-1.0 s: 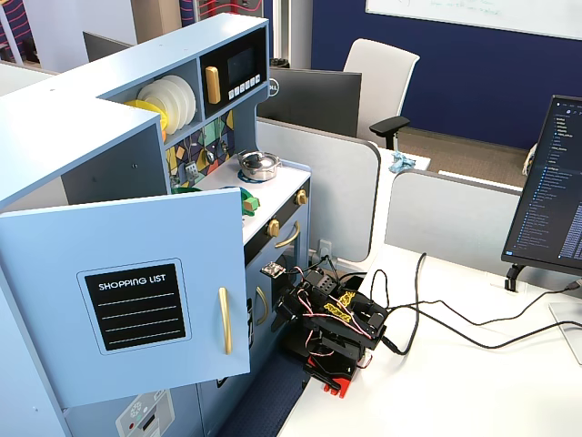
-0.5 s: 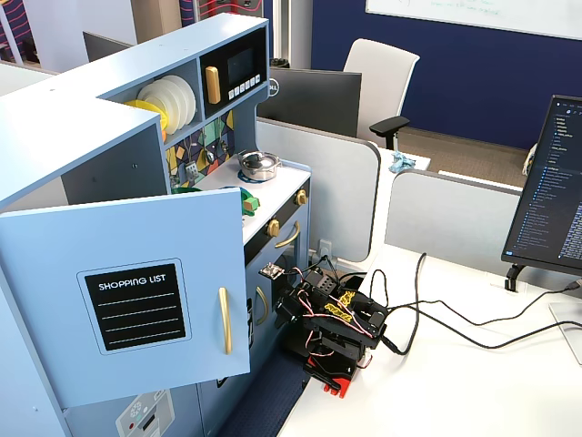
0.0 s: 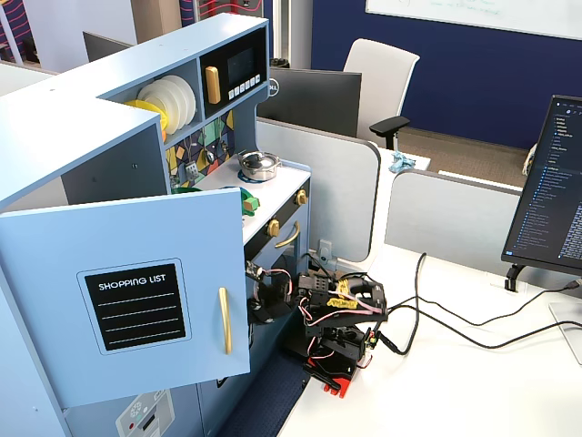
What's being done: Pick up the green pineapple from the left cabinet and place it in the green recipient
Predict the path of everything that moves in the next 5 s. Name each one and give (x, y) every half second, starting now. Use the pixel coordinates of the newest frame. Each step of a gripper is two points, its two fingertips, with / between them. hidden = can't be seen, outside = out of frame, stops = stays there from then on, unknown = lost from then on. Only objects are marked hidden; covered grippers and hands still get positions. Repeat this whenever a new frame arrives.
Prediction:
green toy pineapple: hidden hidden hidden hidden hidden hidden hidden hidden (238, 187) (208, 177) (191, 181)
black robot gripper: (239, 322)/(242, 327) (207, 293)/(209, 300) (185, 284)/(188, 306) (165, 287)/(169, 310) (147, 290)/(152, 314) (140, 297)/(143, 314) (150, 287)/(152, 302) (194, 245)/(195, 260) (226, 198)/(223, 215) (203, 181)/(200, 196) (188, 184)/(185, 198)

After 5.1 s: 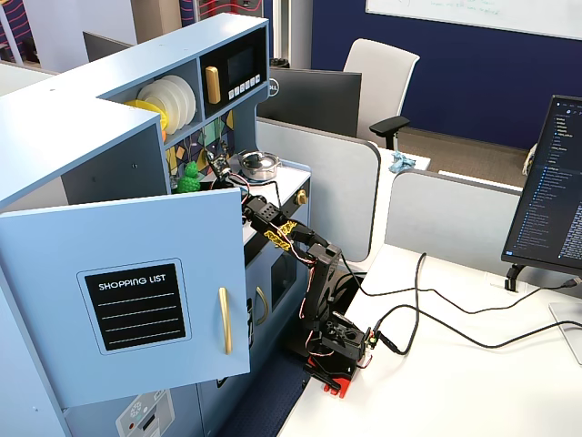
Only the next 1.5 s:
black robot gripper: (185, 186)/(184, 199) (187, 183)/(188, 204) (228, 225)/(229, 236) (269, 321)/(272, 324)

